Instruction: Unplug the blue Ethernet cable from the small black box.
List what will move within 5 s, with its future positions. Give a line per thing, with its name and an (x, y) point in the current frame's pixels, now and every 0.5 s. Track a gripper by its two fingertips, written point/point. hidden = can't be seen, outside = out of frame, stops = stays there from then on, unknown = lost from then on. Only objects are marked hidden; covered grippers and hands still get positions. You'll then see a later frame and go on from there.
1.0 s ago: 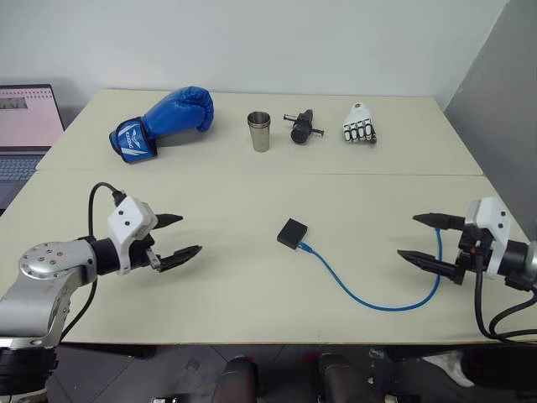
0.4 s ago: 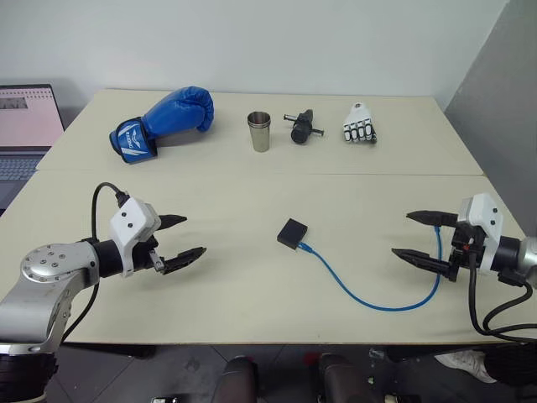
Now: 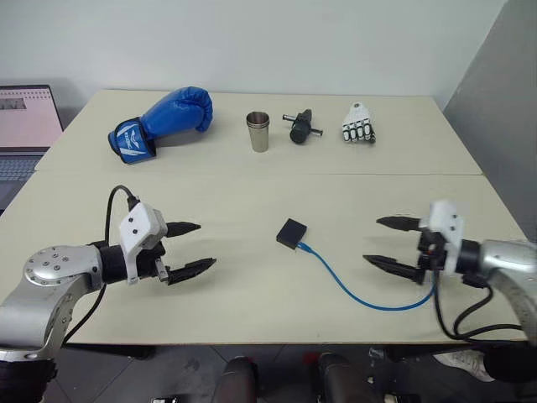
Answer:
small black box: (292, 233) (292, 233) (292, 233) (292, 230) (261, 214) (253, 217) (254, 220) (255, 223) (257, 229) (253, 228) (253, 227)
blue Ethernet cable: (386, 308) (386, 308) (386, 308) (389, 306) (378, 274) (374, 268) (374, 270) stops
left gripper: (201, 227)/(216, 259) (221, 249)/(228, 290) (225, 253)/(231, 294) (224, 246)/(234, 278) (245, 224)/(253, 234) (254, 220)/(256, 223) (253, 223)/(255, 226) (252, 225)/(254, 229) (253, 232)/(255, 235) (249, 229)/(252, 233) (248, 228)/(251, 233)
right gripper: (376, 221)/(362, 256) (327, 229)/(311, 255) (310, 234)/(298, 254) (307, 238)/(304, 244) (280, 217)/(281, 224) (273, 216)/(275, 224) (272, 217)/(275, 228) (272, 219)/(275, 231) (281, 231)/(284, 254) (290, 222)/(286, 239) (279, 228)/(275, 241)

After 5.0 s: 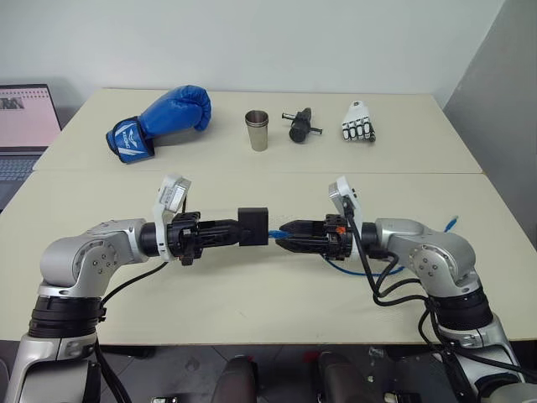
small black box: (253, 227) (253, 225) (255, 227) (256, 228) (256, 228) (243, 228) (239, 225) (243, 223) (232, 197) (198, 194) (190, 197)
blue Ethernet cable: (374, 274) (374, 275) (374, 277) (374, 279) (374, 280) (379, 290) (391, 265) (403, 255) stops
left gripper: (248, 228)/(251, 233) (249, 227)/(252, 231) (251, 228)/(253, 233) (252, 229)/(254, 233) (252, 229)/(254, 233) (239, 229)/(242, 233) (236, 227)/(238, 231) (239, 225)/(242, 229) (230, 199)/(233, 203) (195, 195)/(202, 199) (182, 198)/(198, 204)
right gripper: (279, 228)/(275, 241) (274, 227)/(270, 240) (273, 228)/(269, 240) (272, 230)/(270, 240) (273, 233)/(271, 239) (289, 234)/(287, 239) (326, 175)/(326, 179) (357, 158)/(342, 165) (318, 173)/(300, 201) (298, 196)/(285, 228) (297, 199)/(285, 233)

